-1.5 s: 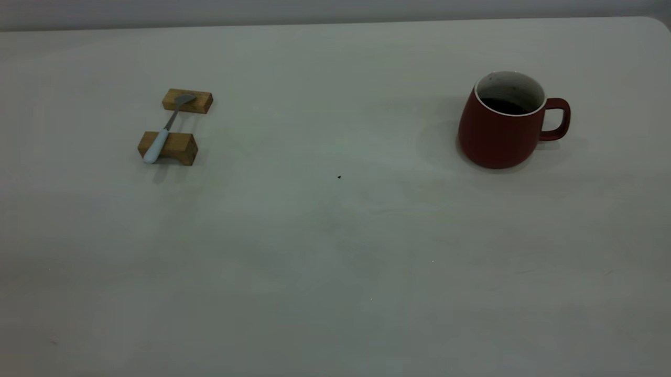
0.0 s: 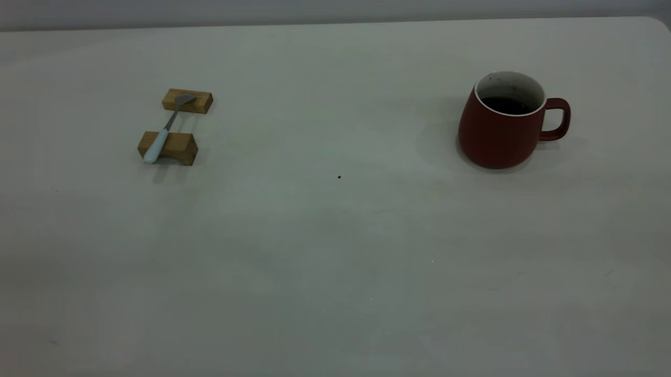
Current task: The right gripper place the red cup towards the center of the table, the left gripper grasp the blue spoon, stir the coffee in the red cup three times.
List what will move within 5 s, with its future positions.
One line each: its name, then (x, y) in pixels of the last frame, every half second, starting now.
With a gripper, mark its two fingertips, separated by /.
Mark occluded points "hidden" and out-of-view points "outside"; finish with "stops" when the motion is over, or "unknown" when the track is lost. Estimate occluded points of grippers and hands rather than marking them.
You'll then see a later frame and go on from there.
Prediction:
red cup: (508, 119) (508, 119) (508, 119) (508, 119) (508, 119) (508, 119) (487, 118) (422, 131) (388, 135) (365, 136) (347, 136)
robot's right gripper: outside outside outside (645, 51)/outside (586, 100)/(595, 67) (550, 128)/(553, 96) (535, 115)/(535, 106) (461, 125)/(462, 115) (402, 124)/(404, 113) (385, 131)/(387, 121) (386, 122)/(405, 84)

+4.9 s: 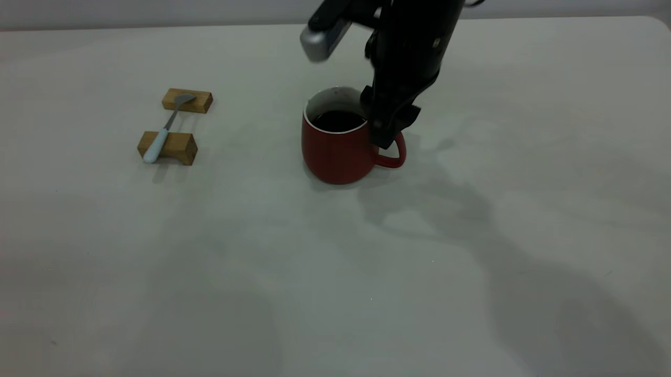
robot's left gripper: outside outside outside outside outside outside outside outside outside outside (25, 76)/(85, 73)
robot's right gripper: (378, 140)/(393, 108) outside outside outside outside outside outside outside outside stops

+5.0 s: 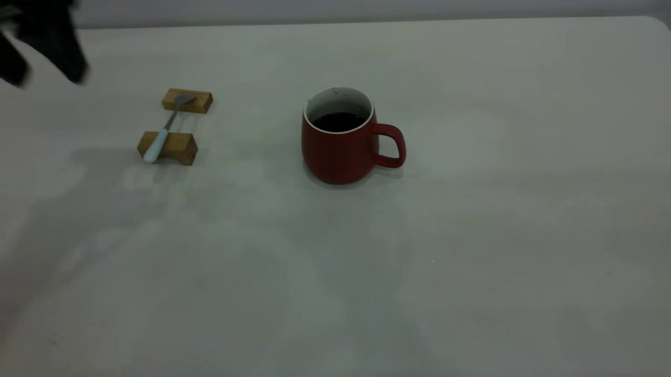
blue-handled spoon: (168, 129) (170, 122) (173, 114) (175, 107) (254, 29) (319, 44) (346, 82) (360, 102) (347, 99) (347, 97) (340, 105)
robot's left gripper: (25, 76)/(85, 73) (108, 134)/(154, 134) (136, 168)/(174, 170) (167, 139)/(178, 138) outside outside (380, 51)/(381, 43) (389, 71)/(390, 64) (388, 63)/(389, 55) (364, 74)/(367, 65) (375, 86)/(378, 78)

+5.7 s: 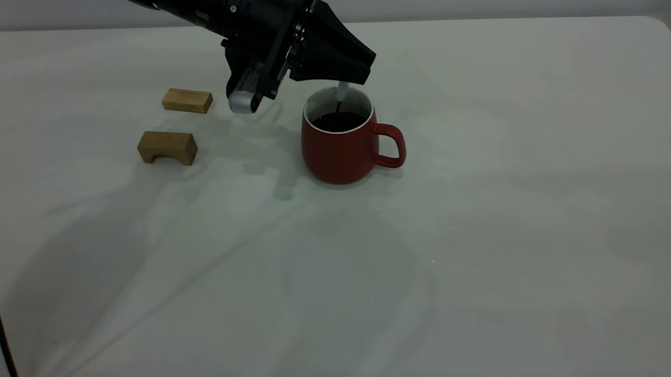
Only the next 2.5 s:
blue-handled spoon: (339, 108) (345, 119) (349, 127) stops
robot's left gripper: (369, 76)/(374, 62) (344, 82)/(362, 54) outside outside outside outside

